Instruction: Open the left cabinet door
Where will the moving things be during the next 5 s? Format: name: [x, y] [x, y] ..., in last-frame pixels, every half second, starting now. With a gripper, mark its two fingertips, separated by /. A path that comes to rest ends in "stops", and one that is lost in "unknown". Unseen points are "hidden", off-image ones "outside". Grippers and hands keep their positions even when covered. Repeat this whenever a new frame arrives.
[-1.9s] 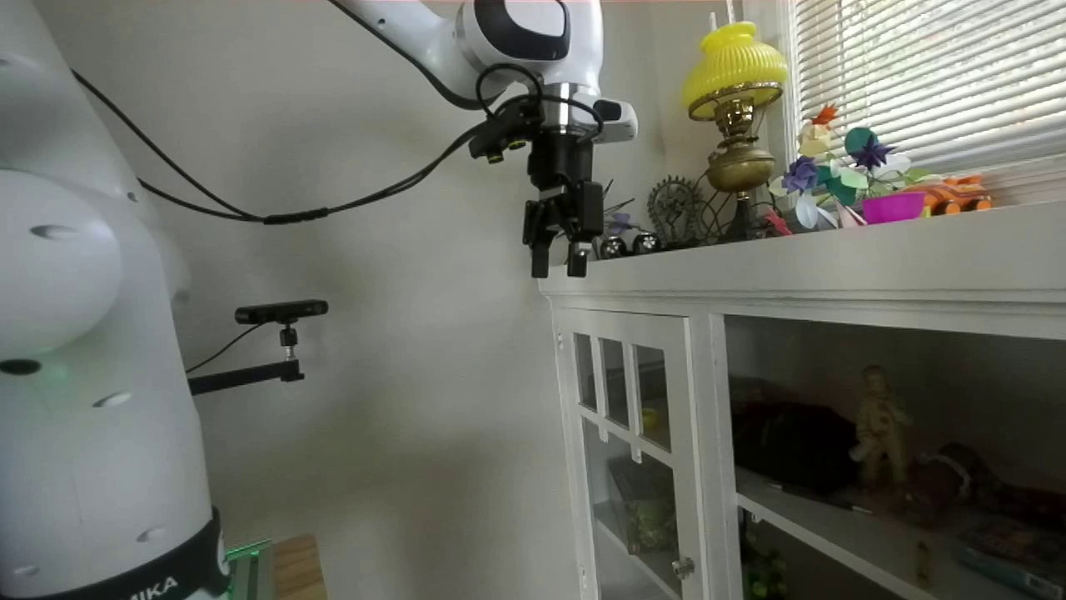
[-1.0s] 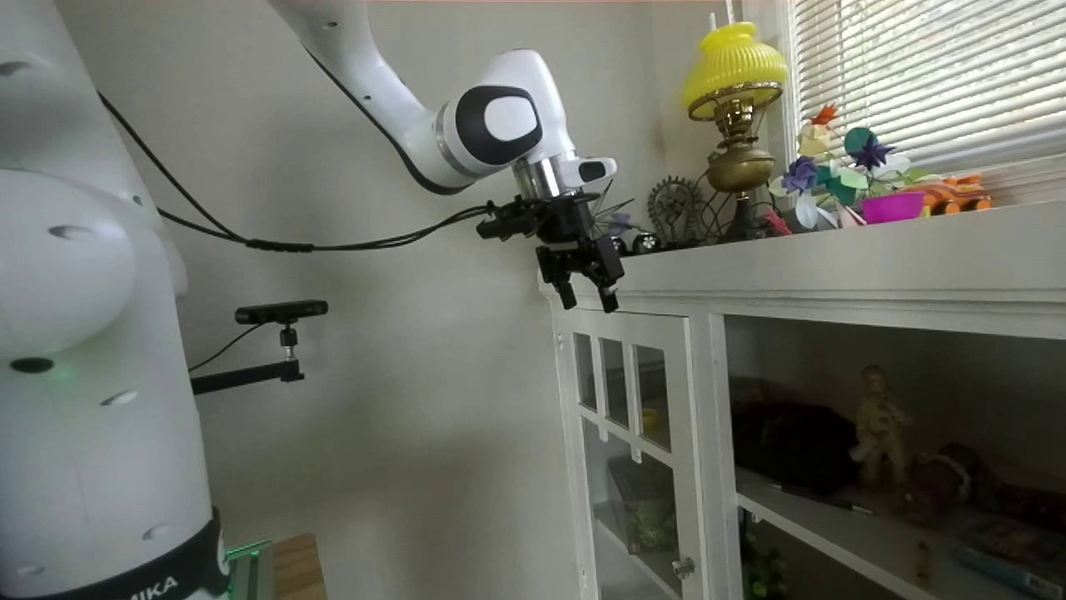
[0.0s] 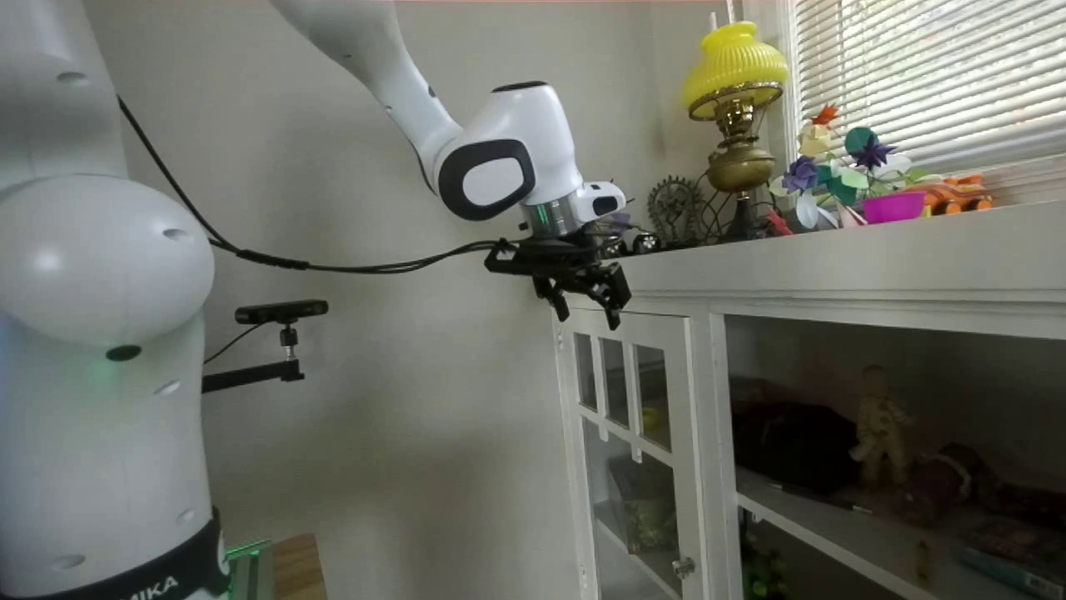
gripper: [612, 326]/[566, 319] [654, 335]/[599, 331] [660, 329]/[605, 328] [661, 329]/[605, 328] [660, 329]/[605, 328] [663, 333]/[607, 332] [673, 324]/[615, 327] [679, 349]/[620, 349] [685, 374]/[627, 375] [694, 370]/[636, 372] [705, 360]/[648, 362]

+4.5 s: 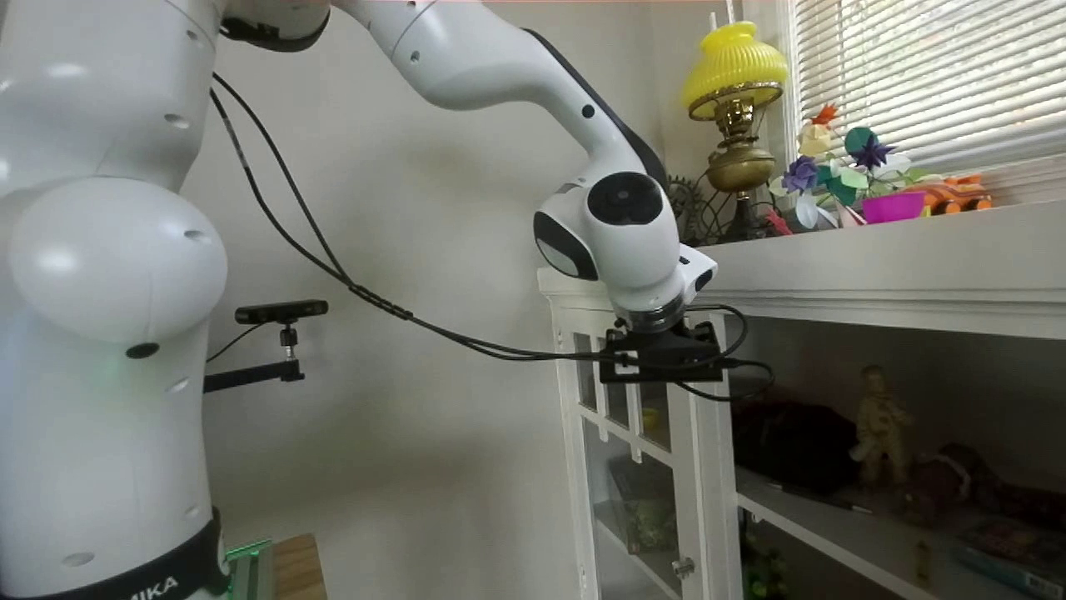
white glass-paned cabinet door: [633, 460] [633, 460] [633, 460] [632, 460] [629, 460] [622, 462] [611, 463] [600, 465] stops
gripper: [693, 371]/[636, 373] [705, 361]/[648, 363] [688, 356]/[633, 358] [688, 356]/[633, 359] [682, 356]/[628, 357] [658, 367]/[605, 365] [633, 372]/[580, 369] [610, 364]/[556, 353] [606, 352]/[547, 336] [652, 347]/[587, 331] [679, 347]/[620, 331]

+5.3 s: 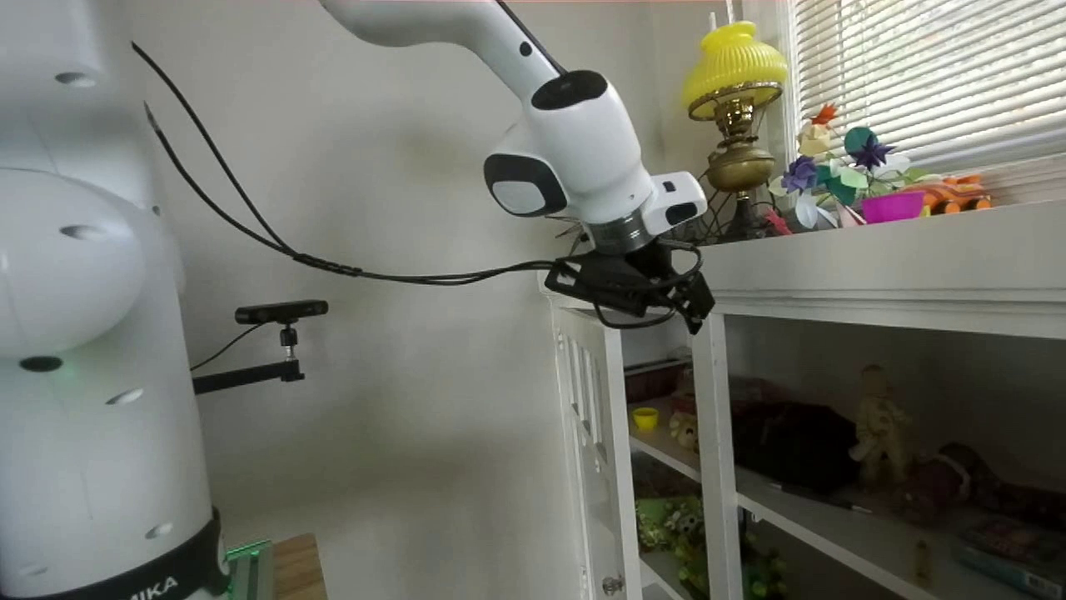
white glass-paned cabinet door: [600, 465] [600, 465] [594, 466] [584, 466] [580, 467] [573, 467] [560, 468] [544, 468] [530, 468] [524, 468] [514, 467]
gripper: [693, 330]/[640, 315] [705, 324]/[654, 307] [667, 344]/[620, 324] [627, 339]/[583, 318] [593, 327]/[551, 305] [570, 331]/[530, 305] [562, 337]/[523, 310] [526, 331]/[491, 299] [507, 359]/[473, 325] [500, 358]/[466, 326] [488, 351]/[455, 319]

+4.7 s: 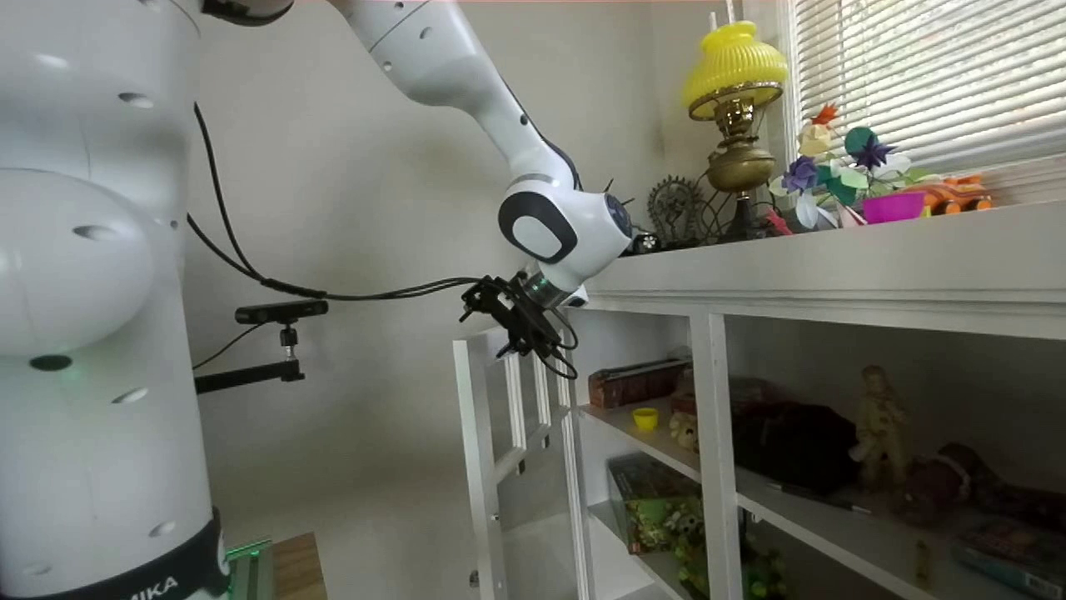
white glass-paned cabinet door: [521, 468] [511, 467] [498, 465] [488, 465] [481, 464] [476, 463] stops
gripper: [497, 355]/[463, 323] [484, 350]/[451, 318] [474, 350]/[445, 318] [469, 351]/[442, 320] [468, 344]/[443, 315] [462, 342]/[436, 313] [453, 340]/[429, 313] [449, 339]/[425, 313] [446, 339]/[423, 313] [446, 339]/[421, 314] [455, 337]/[428, 312]

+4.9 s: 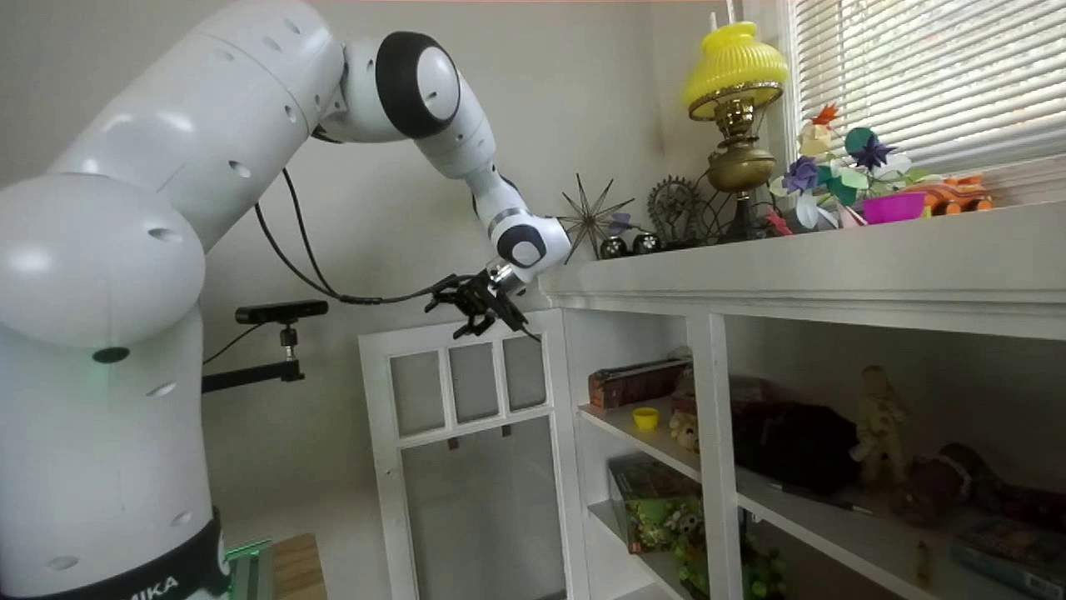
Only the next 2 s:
gripper: [453, 338]/[427, 314] [462, 314]/[431, 288] [464, 281]/[425, 256] [439, 228]/[388, 204] [420, 211]/[365, 186]

